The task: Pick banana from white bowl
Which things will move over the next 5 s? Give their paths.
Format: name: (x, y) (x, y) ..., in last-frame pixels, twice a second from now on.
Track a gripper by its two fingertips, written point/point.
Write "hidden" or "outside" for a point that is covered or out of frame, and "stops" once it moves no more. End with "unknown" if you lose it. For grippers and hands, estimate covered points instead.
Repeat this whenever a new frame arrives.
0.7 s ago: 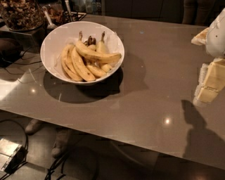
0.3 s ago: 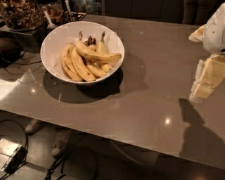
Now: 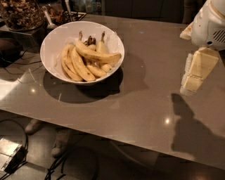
robot gripper: (186, 93)/(181, 37) (176, 88)/(167, 35) (160, 80)/(153, 30) (142, 71)/(137, 23) (124, 65)/(122, 19) (111, 60)/(111, 18) (105, 58)/(107, 21) (104, 59)/(107, 29) (104, 63)/(108, 35) (103, 63)/(106, 36) (99, 65)/(102, 37)

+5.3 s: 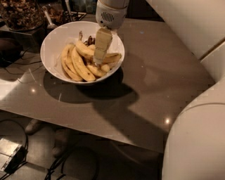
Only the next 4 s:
yellow banana: (96, 53) (96, 53) (96, 53) (96, 53) (94, 51) (97, 49) (103, 45) (112, 46) (120, 51)
robot gripper: (97, 63)/(100, 34) (95, 62)/(98, 35) (95, 63)/(97, 37) (96, 65)/(98, 43) (97, 62)/(98, 49) (98, 59)/(100, 48) (104, 57)/(107, 45) (115, 58)/(117, 46) (126, 65)/(127, 51)

